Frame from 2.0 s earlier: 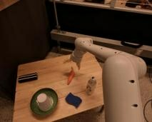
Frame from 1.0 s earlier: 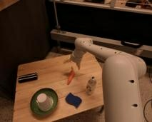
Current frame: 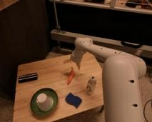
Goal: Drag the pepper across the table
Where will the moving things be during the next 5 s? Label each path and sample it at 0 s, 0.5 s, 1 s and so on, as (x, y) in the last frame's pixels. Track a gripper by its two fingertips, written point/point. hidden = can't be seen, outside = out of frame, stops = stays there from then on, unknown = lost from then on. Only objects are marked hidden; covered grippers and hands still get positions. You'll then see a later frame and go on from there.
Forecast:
robot's right gripper: (77, 69)/(64, 63) (76, 69)/(63, 66) (78, 71)/(65, 68) (77, 73)/(63, 69) (77, 75)/(63, 71) (76, 75)/(63, 72) (74, 75)/(65, 72) (74, 75)/(65, 72) (73, 75)/(66, 73) stops

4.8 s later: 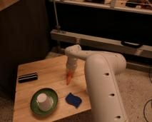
orange-red pepper: (70, 77) (70, 77) (69, 78) (69, 80) (70, 81) (70, 83) (69, 85) (69, 86) (68, 88) (67, 89) (67, 90)
robot's right gripper: (72, 75)/(66, 74) (72, 76)/(66, 74) (72, 77)/(66, 75) (72, 79)/(66, 77) (72, 80)/(66, 79) (72, 81)/(66, 80) (72, 83)/(65, 82) (71, 85)/(64, 84) (71, 86)/(64, 85) (70, 87)/(63, 86) (70, 87)/(62, 86)

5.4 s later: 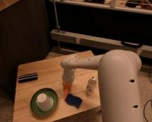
orange-red pepper: (66, 90) (67, 92) (67, 93) (67, 94) (64, 97) (62, 100) (62, 103) (62, 106) (62, 108) (61, 111) (61, 113)
robot's right gripper: (68, 87)/(64, 87) (67, 87)/(65, 87) (68, 88)/(65, 88) (68, 90)/(65, 89) (64, 93)/(61, 92) (62, 96)/(59, 95) (62, 98)/(59, 98) (62, 101)/(59, 100) (62, 104)/(59, 103) (62, 106)/(58, 105) (61, 108)/(58, 107)

